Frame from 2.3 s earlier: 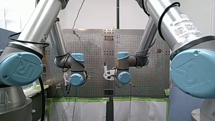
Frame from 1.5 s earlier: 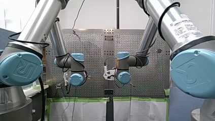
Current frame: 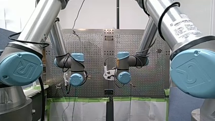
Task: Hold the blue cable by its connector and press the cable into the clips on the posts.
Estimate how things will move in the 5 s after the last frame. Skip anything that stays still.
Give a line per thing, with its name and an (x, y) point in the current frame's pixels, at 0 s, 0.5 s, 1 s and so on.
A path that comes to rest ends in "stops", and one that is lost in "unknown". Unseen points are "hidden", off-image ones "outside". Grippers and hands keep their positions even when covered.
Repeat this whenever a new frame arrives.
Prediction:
blue cable: (75, 98) (75, 98) (75, 98) (75, 100) (75, 101) (75, 101) (74, 97) (74, 92) (73, 86) (72, 80) (71, 75)
robot's left gripper: (85, 74) (85, 74) (85, 74) (85, 78) (84, 82) (84, 82) (84, 82) (86, 73) (82, 63) (79, 54) (77, 42)
robot's right gripper: (115, 72) (115, 72) (115, 72) (112, 77) (112, 84) (112, 84) (111, 83) (107, 70) (109, 60) (110, 47) (109, 33)

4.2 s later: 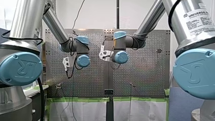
blue cable: (73, 84) (72, 78) (70, 73) (67, 71) (65, 71) (63, 71) (65, 71) (64, 71) (63, 71) stops
robot's left gripper: (80, 60) (78, 49) (75, 36) (70, 33) (66, 32) (66, 32) (65, 32) stops
robot's right gripper: (109, 57) (110, 40) (108, 35) (106, 36) (104, 32) (103, 33) (101, 33) (102, 32) (102, 33) (103, 34) (106, 34)

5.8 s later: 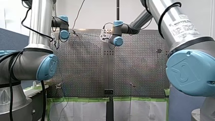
blue cable: (62, 71) (62, 71) (63, 71) (64, 71) (67, 70) (71, 70) (72, 70) stops
robot's left gripper: (64, 35) (64, 35) (64, 35) (64, 38) (66, 39) (68, 34) (70, 34) (70, 28) (71, 31) stops

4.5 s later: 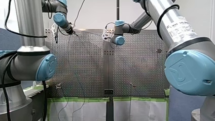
robot's left gripper: (71, 31) (71, 31) (71, 32) (69, 32) (72, 30) (79, 30) (79, 33) (79, 32) (80, 31) (80, 32) (80, 34)

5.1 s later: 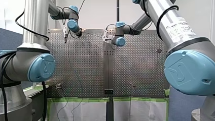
blue cable: (73, 70) (72, 70) (72, 70) (73, 70) (74, 70) (74, 70) (74, 70) (74, 70) (74, 70) (71, 68) (70, 66)
robot's left gripper: (80, 34) (80, 33) (80, 34) (80, 34) (81, 34) (81, 34) (81, 34) (84, 40) (88, 48) (91, 56) (92, 58)
robot's right gripper: (108, 40) (108, 40) (108, 40) (109, 40) (109, 41) (109, 41) (109, 41) (112, 48) (115, 55) (116, 62) (119, 66)

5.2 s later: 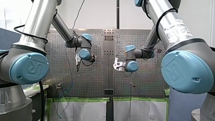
blue cable: (70, 65) (71, 64) (73, 62) (75, 60) (78, 60) (82, 60) (85, 60) (86, 61) (88, 61) (90, 61) (91, 61)
robot's left gripper: (93, 59) (96, 66) (100, 69) (102, 73) (106, 77) (113, 80) (117, 85) (119, 90) (120, 89) (121, 87) (120, 86)
robot's right gripper: (122, 68) (127, 74) (132, 78) (136, 85) (142, 84) (151, 83) (152, 87) (152, 91) (153, 89) (155, 88) (157, 88)

